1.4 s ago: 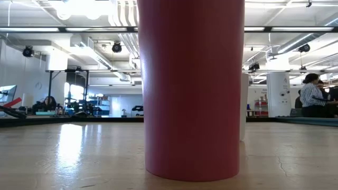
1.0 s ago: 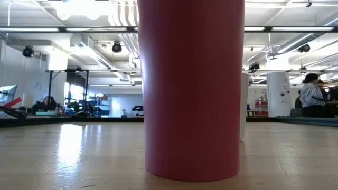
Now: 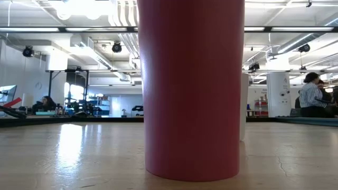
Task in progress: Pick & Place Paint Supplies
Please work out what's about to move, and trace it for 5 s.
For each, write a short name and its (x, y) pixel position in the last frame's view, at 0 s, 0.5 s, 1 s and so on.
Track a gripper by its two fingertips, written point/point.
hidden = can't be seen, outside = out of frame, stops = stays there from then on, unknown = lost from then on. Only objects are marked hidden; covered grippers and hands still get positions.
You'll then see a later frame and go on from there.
dark paint bottle: hidden hidden hidden hidden hidden hidden hidden (127, 12) (132, 18) (140, 31) hidden
robot's left gripper: outside outside outside outside outside outside outside outside outside (140, 30)/(134, 26) (146, 32)/(140, 27)
robot's right gripper: outside outside outside outside outside outside outside outside (220, 16)/(222, 23) (232, 17)/(236, 22) (252, 22)/(257, 27)

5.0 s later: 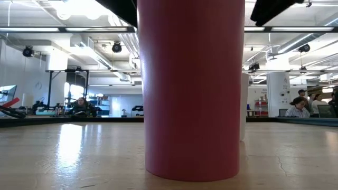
robot's left gripper: (146, 32)/(140, 27) (147, 36)/(139, 30) (157, 38)/(148, 32) (168, 56)/(160, 51) (170, 65)/(161, 61) (174, 60)/(162, 56) (180, 58)/(165, 53) (150, 17)/(134, 5) outside outside outside
robot's right gripper: (252, 22)/(257, 27) (256, 24)/(258, 34) (259, 28)/(259, 38) (260, 32)/(260, 38) (260, 34)/(260, 37) (259, 33)/(259, 38) (259, 29)/(259, 38) (260, 29)/(259, 40) (259, 28)/(259, 41) stops

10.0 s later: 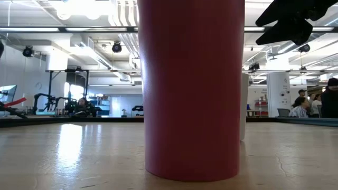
red cup: (191, 87) (191, 87) (196, 87) (202, 86) (207, 86) (208, 85) (208, 85) (208, 85) (215, 85) (220, 85) (220, 85)
purple paint bottle: hidden hidden hidden (7, 132) (8, 134) (8, 134) (14, 133) (15, 132) (14, 132) (14, 132) (11, 130)
robot's left gripper: outside outside outside outside (7, 137)/outside outside (31, 94)/outside (48, 110)/(4, 114) (41, 126)/outside (39, 131)/outside (26, 132)/outside

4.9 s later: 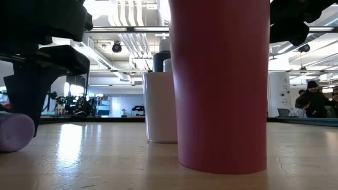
purple paint bottle: (12, 132) (7, 121) (6, 97) (5, 82) (9, 59) hidden hidden hidden hidden hidden hidden
robot's left gripper: (31, 132)/outside (19, 123)/outside (18, 101)/outside (15, 97)/outside (17, 69)/outside (98, 8)/(87, 0) outside outside outside outside outside
robot's right gripper: (253, 30)/(254, 44) (253, 29)/(254, 45) (253, 30)/(254, 44) (253, 30)/(254, 44) (253, 29)/(254, 45) (251, 30)/(253, 43) (247, 21)/(248, 34) outside/(236, 6) outside outside outside

